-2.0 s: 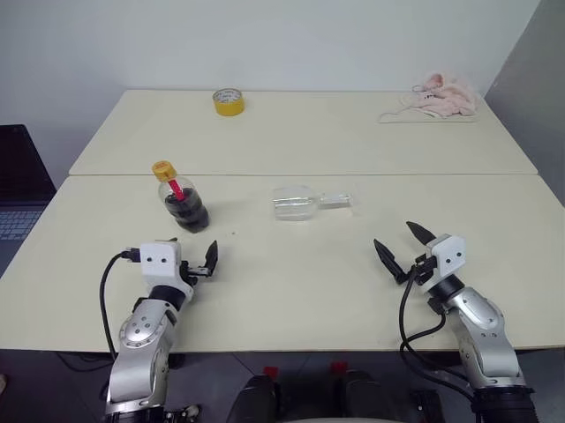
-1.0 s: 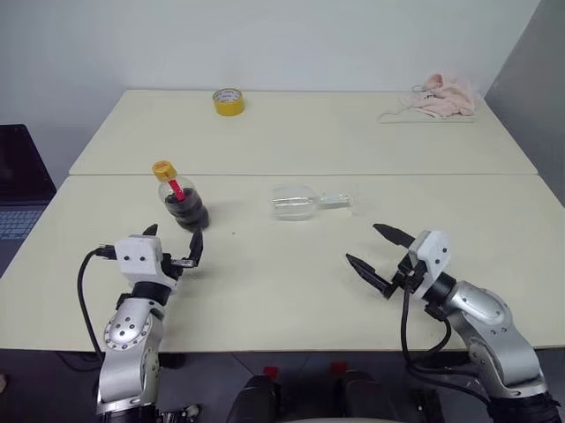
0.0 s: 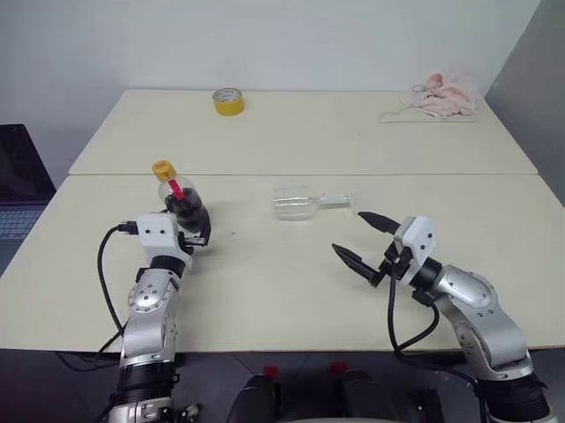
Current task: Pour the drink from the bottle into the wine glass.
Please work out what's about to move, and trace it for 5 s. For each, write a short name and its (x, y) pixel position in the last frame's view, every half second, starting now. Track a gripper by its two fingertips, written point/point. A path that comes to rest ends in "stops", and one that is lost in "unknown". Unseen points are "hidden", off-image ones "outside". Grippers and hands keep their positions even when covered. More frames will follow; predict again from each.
plastic bottle of dark drink: (185, 202) (185, 202) (186, 201) (188, 200) (193, 203) (216, 205) (248, 200) (262, 204) (266, 205) stops
yellow bottle cap: (163, 170) (163, 170) (167, 170) (171, 170) (177, 172) (208, 174) (250, 167) (265, 171) stops
left gripper: (168, 209)/(207, 212) (169, 201)/(208, 206) (172, 200)/(207, 205) (175, 199)/(206, 204) (181, 202)/(212, 206) (205, 204)/(234, 211) (236, 202)/(263, 210) (251, 204)/(276, 215) (254, 205)/(280, 217) stops
right gripper: (332, 243)/(358, 212) (328, 241)/(354, 211) (329, 241)/(355, 211) (330, 241)/(356, 211) (330, 241)/(356, 211) (322, 228)/(350, 195) (278, 183)/(307, 152) (249, 175)/(281, 150) (244, 175)/(272, 154) (247, 175)/(269, 159) (248, 179)/(267, 165)

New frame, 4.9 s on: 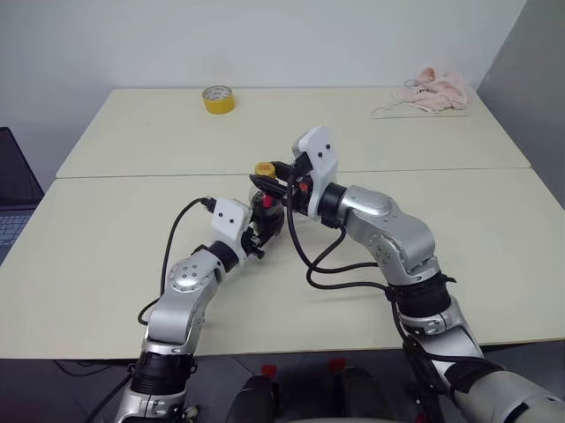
plastic bottle of dark drink: (266, 205) (265, 218) (255, 218) (254, 220) (254, 221) stops
yellow bottle cap: (265, 171) (258, 186) (248, 187) (248, 190) (250, 191) stops
left gripper: (253, 206)/(279, 219) (252, 216)/(280, 230) (244, 216)/(271, 231) (244, 218)/(270, 232) (245, 219)/(271, 234) (246, 219)/(272, 234) (242, 221)/(268, 236) stops
right gripper: (249, 175)/(268, 162) (247, 195)/(261, 176) (237, 210)/(255, 174) (239, 198)/(265, 165) (239, 195)/(261, 168) (242, 196)/(254, 179) (239, 199)/(244, 181) (240, 201)/(248, 169) (238, 202)/(253, 165) (236, 201)/(258, 165) (236, 200)/(262, 164)

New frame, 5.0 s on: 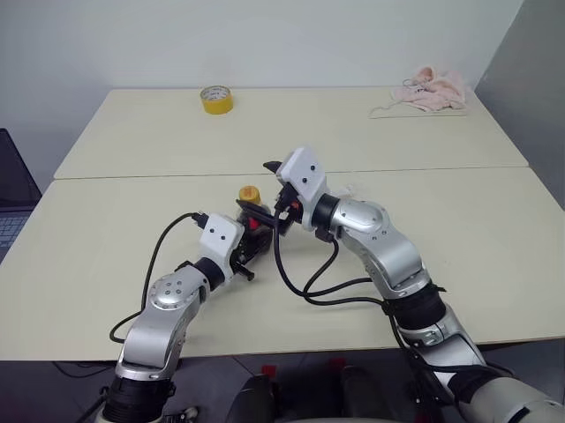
right gripper: (236, 200)/(262, 164) (244, 203)/(270, 166) (240, 203)/(267, 167) (246, 195)/(273, 162) (266, 195)/(293, 163) (257, 201)/(283, 167) (247, 199)/(273, 166) (245, 200)/(271, 168) (240, 199)/(267, 170) (236, 199)/(264, 173) (239, 196)/(254, 179)

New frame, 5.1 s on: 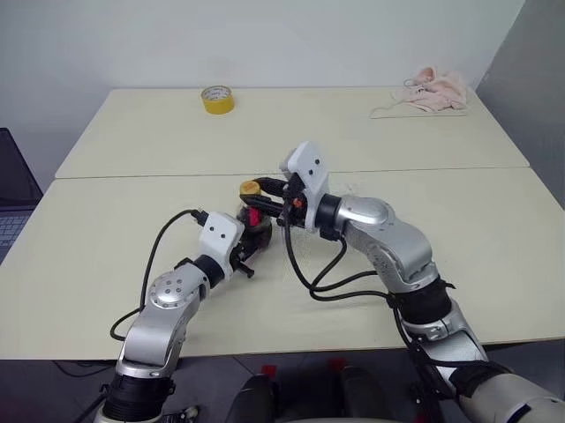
plastic bottle of dark drink: (253, 223) (251, 225) (253, 226) (253, 226) (254, 226) (245, 222) (223, 211) (211, 211) stops
yellow bottle cap: (250, 189) (245, 191) (247, 183) (373, 206) (395, 240) (404, 254) hidden hidden hidden hidden hidden
left gripper: (244, 221)/(269, 235) (242, 225)/(267, 239) (244, 226)/(269, 240) (244, 226)/(269, 240) (244, 226)/(270, 240) (235, 221)/(262, 234) (212, 210)/(240, 221) (200, 210)/(230, 220) (188, 219)/(228, 231) (185, 236)/(223, 250) (201, 241)/(235, 261)
right gripper: (239, 196)/(252, 180) (235, 197)/(247, 182) (237, 189)/(252, 174) (362, 208)/(378, 199) (382, 240)/(404, 231) (367, 253)/(396, 233) (319, 243)/(341, 206) (288, 238)/(309, 197) (283, 233)/(306, 194) (303, 240)/(326, 204) (326, 238)/(351, 205)

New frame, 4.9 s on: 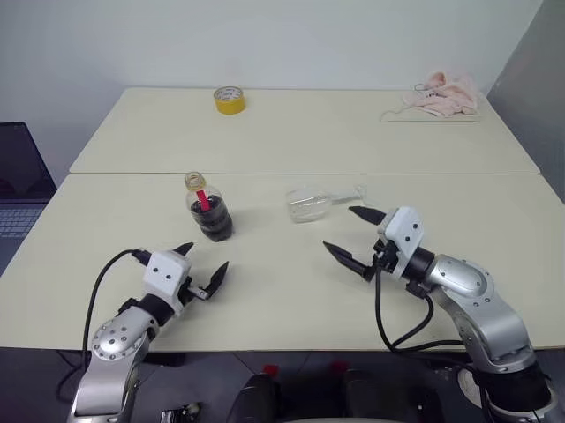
plastic bottle of dark drink: (207, 211) (207, 211) (204, 211) (198, 212) (195, 213) (192, 214) (192, 214) (193, 214) (198, 212) stops
clear wine glass: (320, 201) (320, 201) (320, 201) (315, 201) (313, 201) (312, 187) (316, 172) (305, 191) (296, 208) (300, 209) (313, 212)
left gripper: (193, 242)/(229, 261) (233, 236)/(262, 262) (243, 221)/(272, 247) (249, 214)/(278, 239) (253, 213)/(282, 239) (253, 215)/(282, 241) (255, 219)/(284, 245) (257, 232)/(284, 259) (253, 230)/(280, 258) (245, 229)/(272, 257) (243, 225)/(269, 254)
right gripper: (322, 241)/(348, 207) (339, 227)/(362, 195) (337, 219)/(352, 188) (334, 211)/(343, 174) (332, 203)/(336, 174) (332, 190)/(334, 179) (331, 186)/(336, 177) (304, 216)/(314, 213) (292, 231)/(303, 227) (293, 231)/(305, 228) (296, 237)/(317, 227)

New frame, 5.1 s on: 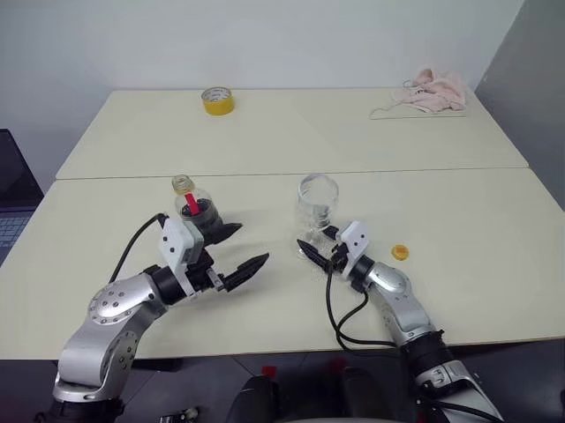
plastic bottle of dark drink: (200, 211) (200, 211) (200, 211) (201, 211) (204, 210) (207, 209) (210, 207) stops
left gripper: (243, 225)/(269, 253) (243, 222)/(270, 250) (241, 218)/(270, 246) (239, 213)/(270, 241) (220, 214)/(253, 237) (196, 214)/(231, 232) (189, 212)/(225, 225) (192, 207)/(230, 220) (201, 205)/(232, 215) stops
right gripper: (297, 239)/(320, 227) (298, 241)/(325, 219) (309, 253)/(332, 226) (319, 263)/(342, 234) (324, 270)/(344, 235) (328, 277)/(346, 239) (329, 279)/(345, 238) (327, 278)/(343, 236) (324, 269)/(342, 226) (322, 268)/(338, 222) (320, 266)/(337, 219)

